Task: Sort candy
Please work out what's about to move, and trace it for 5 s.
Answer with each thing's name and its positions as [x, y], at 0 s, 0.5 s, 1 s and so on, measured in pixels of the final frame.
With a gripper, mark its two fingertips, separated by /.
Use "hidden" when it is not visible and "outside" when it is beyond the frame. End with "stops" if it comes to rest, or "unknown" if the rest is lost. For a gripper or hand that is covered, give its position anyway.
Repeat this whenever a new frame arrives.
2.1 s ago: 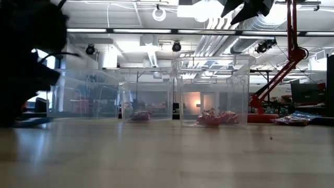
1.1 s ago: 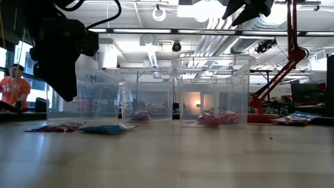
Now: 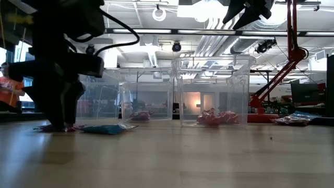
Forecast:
purple candy packet: [58, 128] [89, 100] [146, 15] [145, 110] [143, 114] [142, 115] stops
purple candy packet: [290, 121] [290, 121] [290, 121] [290, 121] [290, 121] [290, 121] [290, 121] [292, 119] [258, 65] [185, 14] [155, 2]
robot's left gripper: [69, 131]/[58, 134] [92, 104]/[91, 104] [146, 14]/[147, 14] [153, 46]/[157, 44] [150, 25]/[155, 15] [151, 23]/[157, 12] [155, 16]/[161, 4] [155, 13]/outside [155, 12]/outside [177, 7]/outside outside
robot's right gripper: [223, 24]/[233, 30] [222, 26]/[232, 32] [223, 24]/[232, 30] [224, 20]/[233, 27] [254, 37]/[267, 42] [288, 91]/[310, 90] [280, 120]/[302, 121] [287, 127]/[294, 127] [268, 74]/[269, 74] outside outside

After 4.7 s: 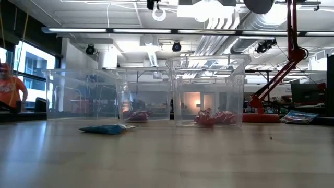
blue candy packet: [108, 129] [108, 129] [108, 129] [108, 129] [108, 129] [108, 129] [108, 129] [108, 129] [109, 129] [111, 118] [108, 64]
purple candy packet: [151, 3] [157, 1] hidden hidden hidden [146, 33] [153, 89] [159, 113] stops
robot's left gripper: outside outside outside outside outside [155, 35]/[156, 34] [144, 57]/[148, 54] [109, 36]/[101, 22] [120, 83]/[110, 77] [110, 140]/[100, 145] [99, 78]/[99, 78]

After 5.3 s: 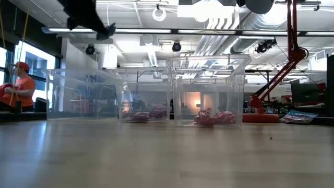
purple candy packet: [140, 116] [140, 116] [140, 116] [140, 116] [140, 116] [138, 116] [135, 117] stops
blue candy packet: [106, 32] [94, 72] [94, 114] stops
purple candy packet: [159, 113] [159, 113] [159, 113] [159, 113] [159, 113] [156, 114] [152, 115] [150, 115] stops
blue candy packet: [300, 116] [300, 116] [300, 116] [300, 116] [300, 116] [273, 84] [240, 45] [200, 11] [135, 4] [111, 33] [86, 67]
robot's left gripper: [108, 33]/[108, 33] [91, 66]/[94, 67] [108, 48]/[114, 41] [113, 31]/[119, 22] [114, 30]/[119, 19] [115, 29]/[120, 19] [121, 13]/[125, 2] [124, 2]/outside outside outside outside
robot's right gripper: outside outside [232, 31]/[242, 37] [271, 86]/[287, 86] [288, 113]/[303, 112] [286, 129]/[295, 128] [272, 84]/[272, 84] [196, 1]/[196, 1] outside [105, 14]/[105, 14] [92, 53]/[94, 55]

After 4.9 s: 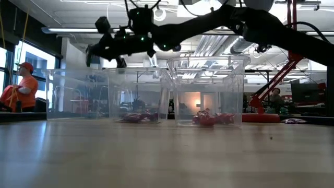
blue candy packet: [91, 56] [67, 109] [64, 111] [64, 111] [64, 112] stops
blue candy packet: hidden hidden hidden hidden hidden hidden hidden [153, 7] [135, 37] [111, 76] [88, 114]
robot's right gripper: [91, 47]/[92, 48] [95, 33]/[103, 46] [160, 32]/[165, 40] [260, 7]/[260, 23] outside outside outside outside [114, 14]/[114, 14] [100, 39]/[105, 44] [101, 18]/[108, 33]

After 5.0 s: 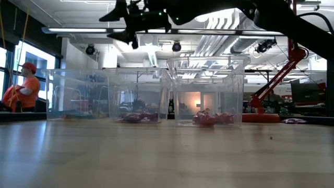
purple candy packet: [294, 121] [294, 121] [294, 121] [294, 121] [294, 121] [294, 121] [293, 121] [291, 121] [305, 118] [236, 48] [171, 38]
clear bin with red candy: [208, 91] [208, 91] [208, 91] [210, 91] [216, 88] [220, 91] [220, 91] [216, 90] [205, 90] stops
robot's right gripper: [101, 18]/[108, 33] [149, 44]/[157, 50] [206, 54]/[217, 55] [267, 86]/[283, 81] [285, 117]/[305, 111] [273, 118]/[293, 116] [279, 119]/[299, 117] [283, 129]/[305, 128] [302, 125]/[304, 124] [237, 59]/[238, 59] [168, 38]/[168, 39]

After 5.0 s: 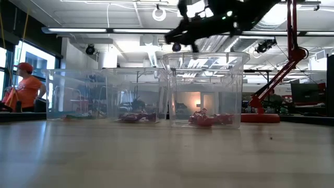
purple candy packet: [171, 38] [142, 88] [143, 115] stops
robot's left gripper: outside outside outside outside outside outside [94, 16]/[94, 16] [98, 17]/[98, 17] [97, 26]/[97, 26] [91, 54]/[91, 54] [96, 65]/[96, 65]
robot's right gripper: [168, 38]/[168, 39] [143, 47]/[150, 54] [161, 22]/[165, 35] [208, 42]/[207, 43] [199, 79]/[199, 79] [198, 66]/[198, 66] [203, 36]/[203, 36] [208, 27]/[208, 27] [212, 26]/[212, 26] [220, 44]/[220, 44] [245, 41]/[245, 41]

